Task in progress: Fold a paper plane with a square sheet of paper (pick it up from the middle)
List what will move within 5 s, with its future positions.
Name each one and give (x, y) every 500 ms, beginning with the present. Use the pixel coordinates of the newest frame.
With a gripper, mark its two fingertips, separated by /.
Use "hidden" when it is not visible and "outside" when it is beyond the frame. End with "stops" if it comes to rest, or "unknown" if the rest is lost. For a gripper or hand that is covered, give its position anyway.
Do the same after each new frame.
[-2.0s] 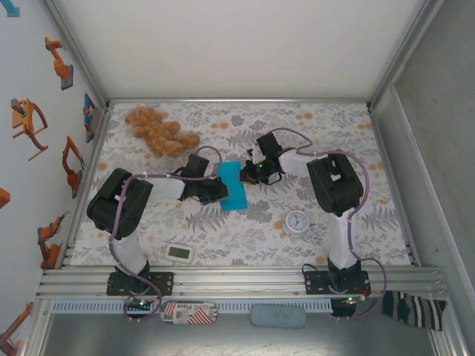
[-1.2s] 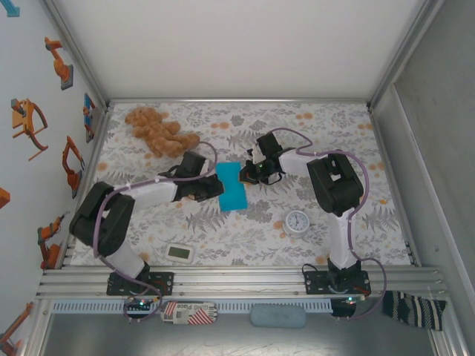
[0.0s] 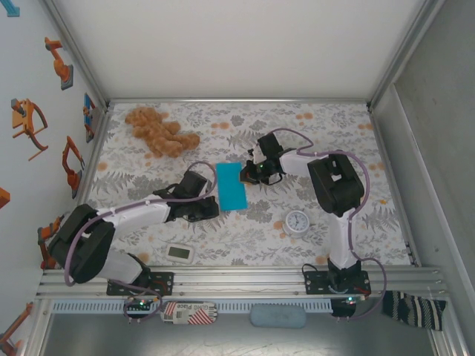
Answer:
robot's left gripper: (216, 212)/(218, 212) (224, 188)/(231, 186) (226, 179)/(235, 176) (229, 181)/(237, 178) (229, 182)/(237, 179) (228, 182)/(236, 179) (228, 182)/(236, 179) (230, 174)/(238, 172) stops
robot's right gripper: (241, 182)/(241, 182) (248, 171)/(253, 174) (255, 184)/(266, 190) (260, 180)/(269, 186) (251, 194)/(259, 200) (246, 196)/(250, 200) (249, 199)/(249, 199) (252, 200)/(252, 200) (248, 195)/(248, 195) (237, 190)/(237, 190) (234, 188)/(234, 188)

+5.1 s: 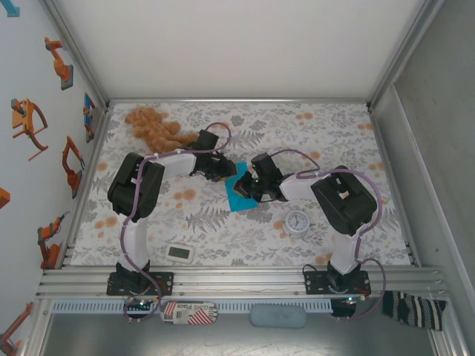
robot's left gripper: (230, 177)/(236, 174) (230, 176)/(236, 174) (229, 176)/(235, 174) (229, 176)/(235, 174) (229, 176)/(235, 174) (229, 176)/(235, 174) (228, 175)/(235, 173) (208, 156)/(216, 153) (214, 174)/(218, 172) (231, 184)/(231, 184) (233, 186)/(233, 186)

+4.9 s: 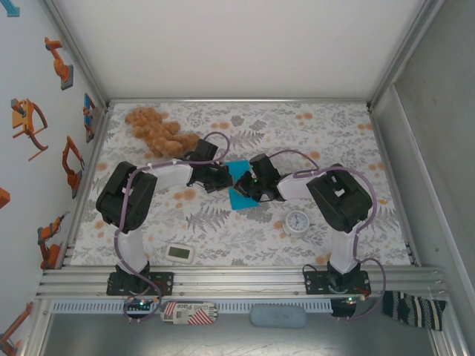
robot's right gripper: (235, 188)/(235, 188) (235, 188)/(235, 188) (235, 189)/(235, 189) (238, 196)/(239, 196) (240, 189)/(240, 189) (247, 190)/(247, 191) (243, 184)/(243, 184) (259, 183)/(259, 183) (248, 180)/(249, 180) (255, 183)/(255, 183) (248, 180)/(248, 180)

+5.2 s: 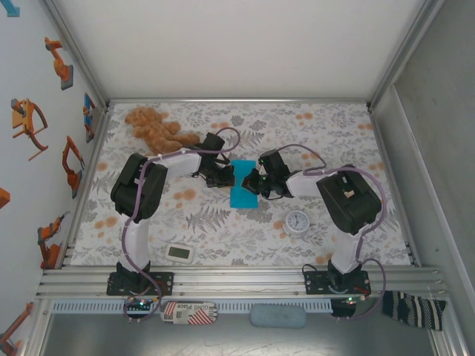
robot's left gripper: (233, 186)/(233, 186) (233, 184)/(233, 184) (232, 184)/(236, 183) (241, 198)/(241, 198) (240, 199)/(241, 199) (240, 200)/(241, 199) (235, 204)/(235, 204) (230, 200)/(230, 200) (237, 199)/(237, 199) stops

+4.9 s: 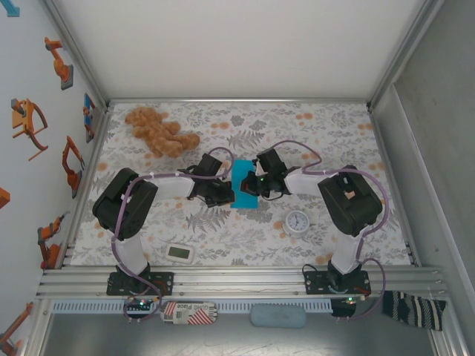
folded turquoise paper: (244, 184) (244, 184) (244, 184) (244, 183) (244, 182) (243, 182) (241, 180) (235, 169) (228, 152) (221, 136) (225, 133)
robot's left gripper: (234, 201)/(234, 201) (234, 201)/(234, 201) (233, 202)/(234, 202) (236, 194)/(238, 194) (234, 184)/(236, 183) (232, 182)/(235, 181) (227, 184)/(230, 183) (212, 172)/(221, 169) (200, 158)/(215, 149) (214, 153)/(222, 142) (218, 148)/(221, 143)
robot's right gripper: (241, 189)/(241, 189) (239, 194)/(240, 194) (255, 183)/(255, 183) (263, 171)/(266, 173) (249, 183)/(256, 187) (245, 185)/(249, 188) (240, 178)/(242, 179) (240, 168)/(240, 168) (229, 138)/(229, 138) (227, 133)/(227, 133) (230, 131)/(230, 132)

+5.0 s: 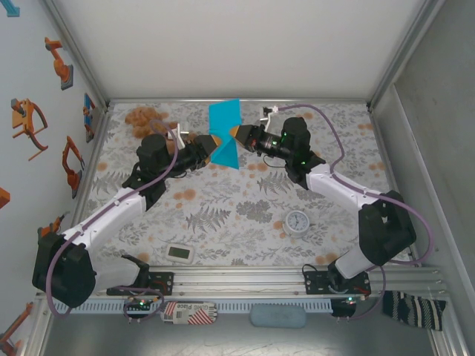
folded turquoise paper: (225, 133) (229, 131) (219, 137) (209, 142) (209, 152) (227, 170) (231, 171) (234, 171) (233, 172) (233, 172) (240, 177)
robot's left gripper: (218, 148)/(221, 143) (220, 146)/(221, 144) (218, 145)/(219, 145) (206, 153)/(207, 153) (209, 161)/(210, 162) (232, 177)/(238, 179) (218, 166)/(234, 163) (188, 178)/(207, 169) (189, 177)/(208, 167) (190, 178)/(208, 167) (192, 181)/(210, 170)
robot's right gripper: (230, 131)/(230, 132) (233, 130)/(233, 131) (244, 132)/(249, 137) (275, 142)/(284, 148) (293, 147)/(304, 153) (304, 152)/(314, 158) (282, 162)/(292, 166) (234, 181)/(238, 183) (230, 186)/(233, 188) (233, 189)/(235, 191) (243, 186)/(245, 186)

